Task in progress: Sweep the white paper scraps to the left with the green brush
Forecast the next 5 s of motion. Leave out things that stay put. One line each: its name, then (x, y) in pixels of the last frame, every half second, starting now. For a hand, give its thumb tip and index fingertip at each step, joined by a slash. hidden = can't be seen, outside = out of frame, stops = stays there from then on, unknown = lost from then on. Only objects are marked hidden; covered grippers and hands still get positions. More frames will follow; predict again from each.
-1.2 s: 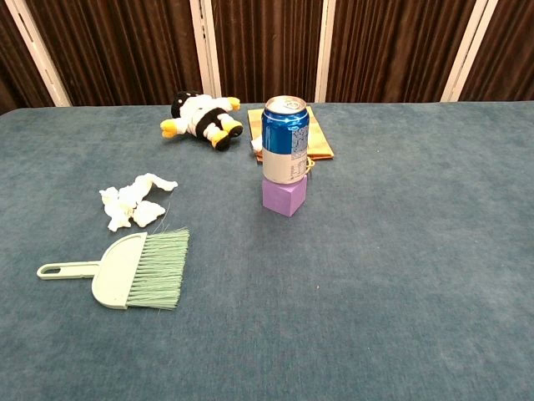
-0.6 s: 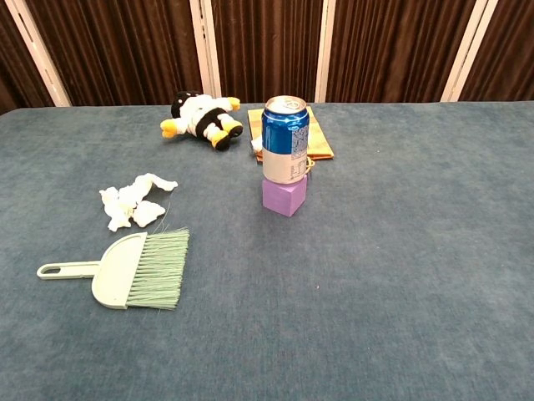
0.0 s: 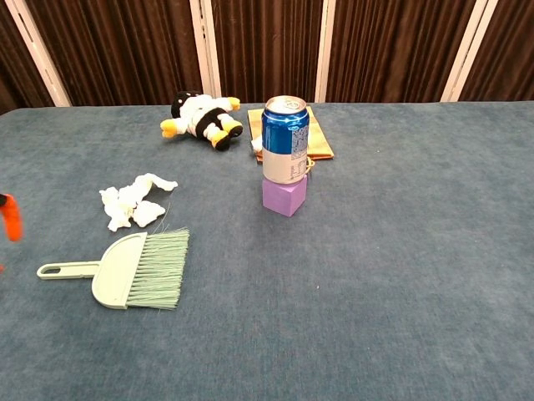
green hand brush: (130, 271) (130, 271) (130, 272) (155, 205) (164, 197) (30, 159) (73, 168) (69, 205) hidden (0, 139) (112, 253)
white paper scraps: (134, 201) (134, 201) (134, 201) (134, 201) (129, 201) (53, 197) (47, 195) (47, 195) (36, 198) (35, 204) (35, 204)
robot hand with orange fingertips: (2, 268)/(15, 238) (61, 281)/(72, 257) (74, 279)/(82, 260) (98, 189)/(106, 171) (121, 186)/(128, 173) outside (13, 153)/(19, 136) (13, 192)/(20, 175) outside outside (44, 242)/(54, 221)

